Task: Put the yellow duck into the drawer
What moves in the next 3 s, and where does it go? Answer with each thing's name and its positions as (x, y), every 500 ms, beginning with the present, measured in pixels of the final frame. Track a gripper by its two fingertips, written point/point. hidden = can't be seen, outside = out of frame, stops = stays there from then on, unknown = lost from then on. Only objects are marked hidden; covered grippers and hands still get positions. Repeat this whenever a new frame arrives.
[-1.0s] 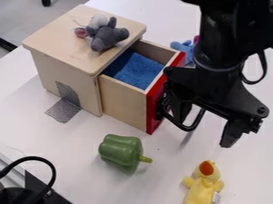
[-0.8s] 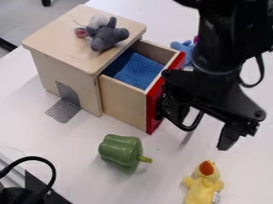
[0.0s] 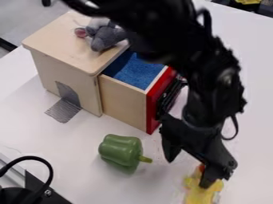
yellow plush duck: (203, 186) (205, 189) (203, 192) (197, 169) (163, 113) (137, 76) (133, 64)
black robot gripper: (170, 161)/(203, 187) (177, 182)/(206, 200) (188, 195)/(200, 202) (186, 166)/(195, 171) (151, 110)/(158, 115) (125, 74)/(132, 78) (122, 62)/(129, 65)

